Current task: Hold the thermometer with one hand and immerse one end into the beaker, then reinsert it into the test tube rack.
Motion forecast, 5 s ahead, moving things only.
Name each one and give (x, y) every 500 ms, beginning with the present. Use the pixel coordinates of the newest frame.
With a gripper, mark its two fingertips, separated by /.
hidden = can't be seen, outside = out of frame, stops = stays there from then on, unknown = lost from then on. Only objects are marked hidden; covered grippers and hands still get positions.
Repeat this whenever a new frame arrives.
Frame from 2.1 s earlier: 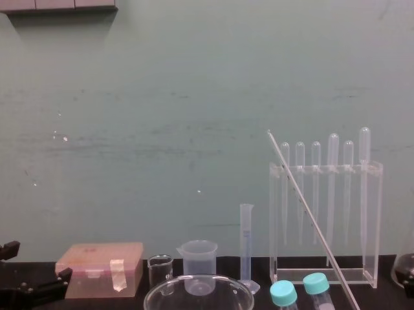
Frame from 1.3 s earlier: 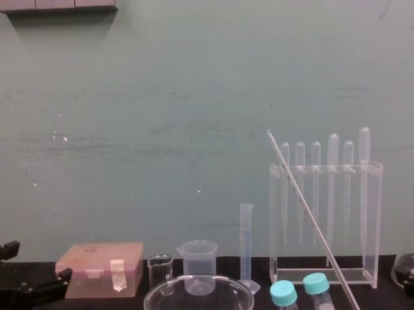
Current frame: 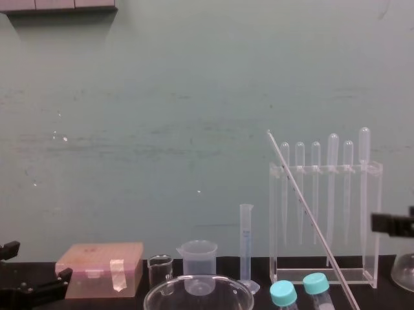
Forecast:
glass thermometer with red bulb: (325, 245) (325, 245) (325, 245) (325, 245) (327, 243) (328, 242) (340, 185) (360, 90) (268, 73) (206, 91) (186, 161)
right black gripper: (374, 223)/(411, 214) (337, 211)/(373, 202) (300, 200)/(334, 189) (263, 188)/(296, 176) (272, 184)/(293, 176) (282, 180)/(291, 176) (308, 111)/(313, 110) (345, 0)/(351, 0) outside outside (156, 102)/(160, 101)

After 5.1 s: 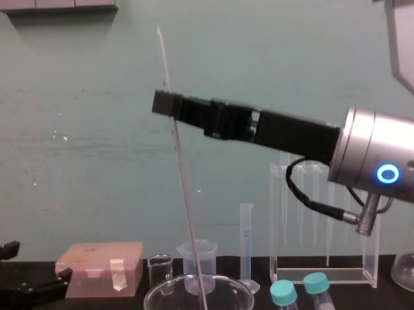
glass thermometer with red bulb: (182, 175) (186, 201) (185, 203) (185, 203) (185, 201) (186, 201) (186, 201) (187, 203) stops
right black gripper: (156, 102)/(160, 101) (158, 130)/(162, 128) (158, 132)/(162, 130) (158, 132)/(162, 130) (159, 131)/(162, 129) (159, 130)/(163, 128) (160, 131)/(163, 129) (160, 133)/(164, 131) (158, 134)/(162, 133) stops

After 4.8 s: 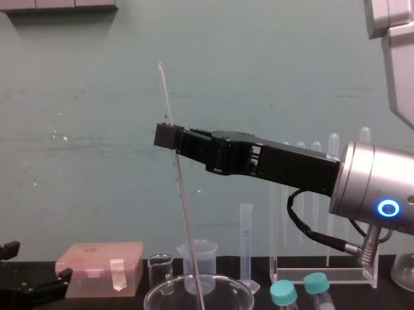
glass thermometer with red bulb: (185, 205) (184, 204) (186, 204) (186, 203) (186, 204) (186, 206) (186, 207) (193, 127) (254, 40) (333, 83) (376, 158)
right black gripper: (157, 135)/(161, 133) (156, 135)/(160, 133) (158, 135)/(162, 133) (158, 134)/(162, 132) (158, 135)/(162, 133) (158, 136)/(162, 134) (158, 138)/(162, 136) (174, 39)/(179, 39) outside outside (359, 71)/(363, 70)

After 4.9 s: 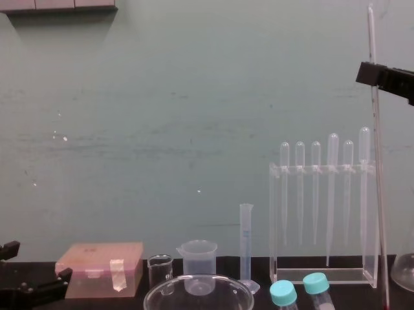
glass thermometer with red bulb: (378, 158) (368, 158) (369, 170) (365, 196) (361, 220) (363, 231) (352, 235) (330, 243) stops
right black gripper: (360, 72)/(365, 71) (352, 68)/(356, 67) (354, 81)/(359, 79) (346, 115)/(350, 114) (339, 146)/(344, 144) (336, 160)/(340, 158) (334, 164)/(341, 161) (323, 166)/(343, 156) (355, 132)/(391, 127) outside outside

